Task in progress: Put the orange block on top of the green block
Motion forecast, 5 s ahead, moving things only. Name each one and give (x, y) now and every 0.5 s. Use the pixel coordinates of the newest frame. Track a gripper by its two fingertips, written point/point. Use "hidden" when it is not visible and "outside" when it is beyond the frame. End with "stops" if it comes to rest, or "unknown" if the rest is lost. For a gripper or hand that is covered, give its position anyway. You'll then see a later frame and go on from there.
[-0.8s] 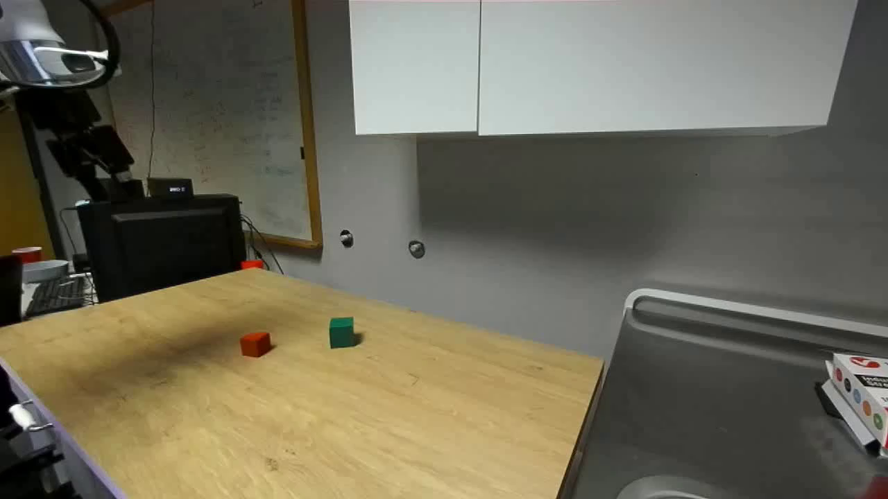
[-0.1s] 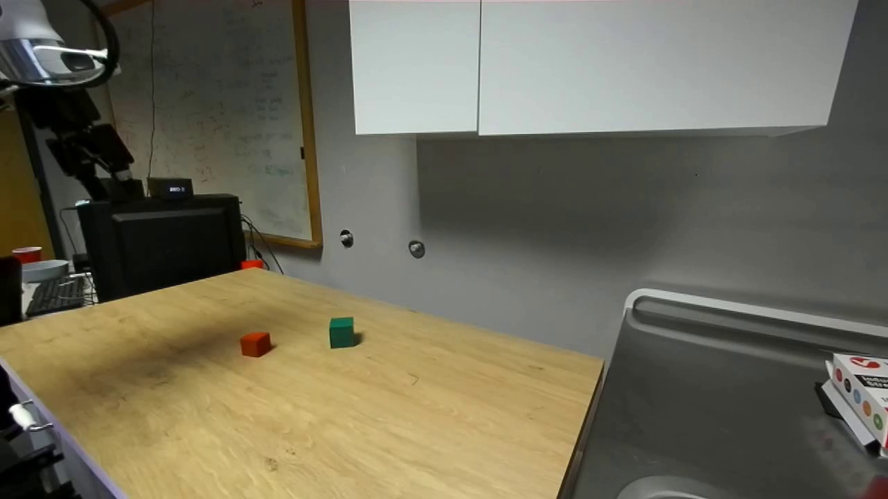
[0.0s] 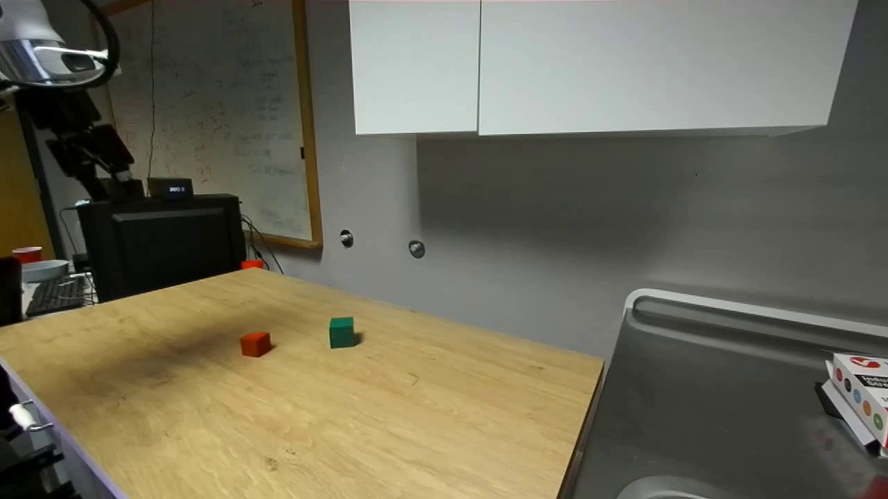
orange block: (255, 344) (255, 344) (255, 344) (255, 344) (255, 344) (255, 344) (255, 344) (259, 340) (276, 321) (306, 298) (321, 305)
gripper: (132, 194)/(104, 198) (162, 217)/(137, 217) (220, 258)/(200, 250) (252, 292)/(234, 280) (246, 323)/(235, 306) (239, 341)/(234, 320) (246, 347)/(245, 327) (251, 348)/(252, 338) (270, 328)/(270, 319) (301, 305)/(301, 296) (316, 310)/(316, 301)

